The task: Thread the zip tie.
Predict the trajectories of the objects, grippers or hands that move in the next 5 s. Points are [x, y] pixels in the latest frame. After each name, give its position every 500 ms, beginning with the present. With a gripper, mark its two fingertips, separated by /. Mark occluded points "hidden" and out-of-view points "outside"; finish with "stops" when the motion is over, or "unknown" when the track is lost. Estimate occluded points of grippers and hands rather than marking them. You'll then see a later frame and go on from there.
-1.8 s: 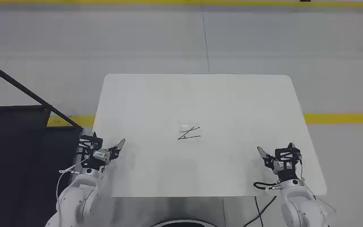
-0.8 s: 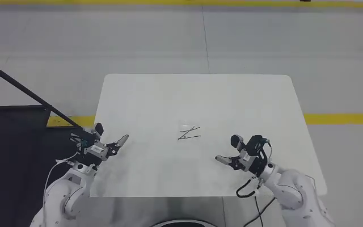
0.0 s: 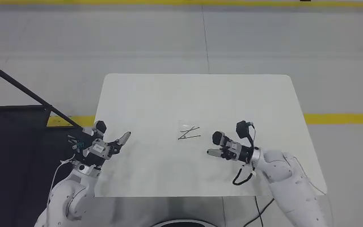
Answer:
black zip tie: [189, 137] [189, 137] [189, 137] [189, 137] [190, 136] [192, 135] [198, 148] [202, 162] [200, 167] [199, 166] [198, 164]
robot's left gripper: [99, 122]/[131, 134] [99, 122]/[131, 134] [99, 122]/[131, 134] [99, 122]/[131, 134] [99, 122]/[131, 134] [99, 122]/[131, 134] [116, 115]/[145, 138] [152, 122]/[168, 161] [161, 130]/[172, 170] [187, 142]/[189, 181] [190, 155]/[190, 176]
robot's right gripper: [208, 154]/[214, 136] [205, 144]/[210, 135] [200, 139]/[205, 134] [198, 137]/[202, 134] [198, 136]/[200, 134] [201, 134]/[201, 134] [210, 146]/[210, 146] [210, 166]/[210, 166] [207, 164]/[207, 164] [208, 163]/[208, 163] [205, 162]/[205, 162]

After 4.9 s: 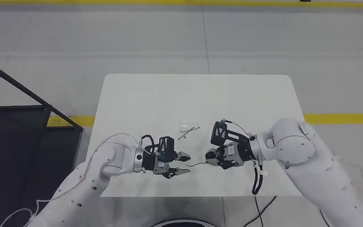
black zip tie: [199, 163] [196, 164] [193, 163] [190, 161] [180, 146] [175, 141] [178, 133] [180, 134] [185, 140] [187, 141] [190, 143]
robot's left gripper: [190, 155]/[190, 175] [190, 155]/[189, 175] [191, 156]/[190, 171] [191, 163]/[191, 164] [184, 144]/[184, 144] [180, 139]/[180, 139] [181, 130]/[181, 131] [184, 131]/[184, 131] [190, 142]/[190, 142] [193, 145]/[193, 145] [193, 145]/[193, 145]
robot's right gripper: [206, 162]/[206, 162] [202, 162]/[202, 162] [198, 162]/[199, 162] [197, 161]/[197, 161] [205, 168]/[207, 141] [207, 176]/[208, 144] [195, 174]/[197, 144] [184, 161]/[190, 140] [199, 141]/[204, 128] [195, 140]/[198, 131] [194, 136]/[194, 136]

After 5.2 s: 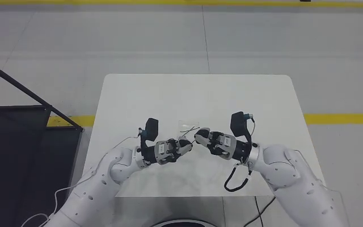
black zip tie: [191, 144] [192, 143] [191, 143] [191, 143] [188, 141] [185, 137] [186, 139] [186, 139] [186, 138] [187, 136] [190, 138]
robot's left gripper: [193, 143]/[193, 145] [185, 129]/[189, 161] [191, 137]/[193, 153] [193, 142]/[194, 147] [190, 138]/[190, 138] [188, 134]/[188, 135] [190, 135]/[190, 135] [189, 135]/[189, 135] [189, 134]/[189, 135] [185, 123]/[188, 145] [182, 122]/[185, 144]
robot's right gripper: [194, 136]/[194, 136] [193, 137]/[194, 136] [191, 138]/[191, 138] [190, 138]/[190, 138] [195, 144]/[200, 129] [191, 165]/[197, 141] [184, 156]/[188, 142] [182, 151]/[184, 144] [184, 148]/[184, 148] [185, 147]/[185, 147] [188, 150]/[188, 149]

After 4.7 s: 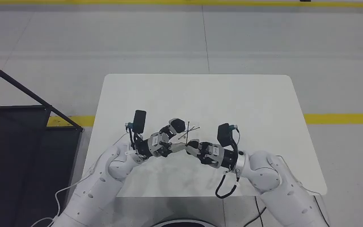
black zip tie: [188, 134] [192, 141] [193, 145] [192, 146] [192, 146] [192, 146] [192, 145] [192, 144] [191, 142] [185, 139] [171, 136]
robot's left gripper: [181, 120]/[185, 148] [182, 124]/[184, 147] [179, 122]/[180, 150] [185, 128]/[183, 151] [194, 134]/[193, 145] [194, 135]/[194, 142] [195, 136]/[195, 142] [196, 138]/[196, 141] [195, 139]/[195, 139] [186, 130]/[186, 130] [168, 130]/[168, 130]
robot's right gripper: [185, 147]/[185, 147] [191, 154]/[191, 153] [193, 157]/[193, 157] [193, 158]/[193, 158] [192, 159]/[192, 159] [191, 158]/[191, 158] [191, 156]/[191, 156] [192, 156]/[192, 156] [191, 155]/[191, 155] [195, 168]/[202, 138] [194, 148]/[210, 129]

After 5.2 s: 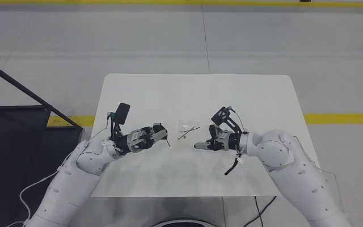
black zip tie: [165, 135] [166, 136] [166, 136] [166, 136] [166, 136] [168, 133] [170, 131] [173, 133] [174, 133] [175, 131] [180, 130]
black zip tie: [190, 130] [190, 130] [190, 130] [190, 130] [189, 129] [197, 130] [204, 130] [212, 137] [212, 136] [210, 134] [204, 130]
robot's left gripper: [168, 130]/[168, 130] [168, 131]/[168, 131] [168, 131]/[168, 131] [168, 131]/[168, 131] [168, 131]/[168, 131] [168, 127]/[168, 127] [172, 126]/[172, 126] [175, 129]/[175, 129] [175, 128]/[175, 129] [178, 128]/[179, 128] [182, 128]/[182, 128]
robot's right gripper: [195, 148]/[211, 130] [190, 139]/[212, 128] [195, 128]/[205, 126] [197, 127]/[202, 126] [197, 126]/[198, 126] [201, 123]/[201, 123] [214, 129]/[214, 129] [222, 137]/[222, 137] [222, 137]/[222, 137] [222, 134]/[222, 134] [215, 132]/[215, 132]

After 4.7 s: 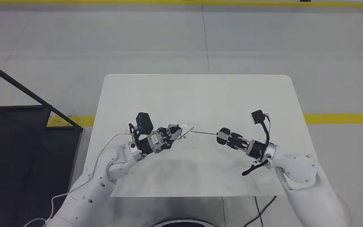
black zip tie: [205, 133] [203, 127] [201, 125] [200, 126] [197, 127] [193, 129] [191, 129] [191, 127] stops
robot's right gripper: [216, 133]/[216, 133] [214, 132]/[214, 132] [211, 127]/[211, 127] [212, 128]/[212, 128] [209, 129]/[209, 129] [205, 129]/[205, 129] [203, 130]/[203, 130] [203, 129]/[203, 129] stops

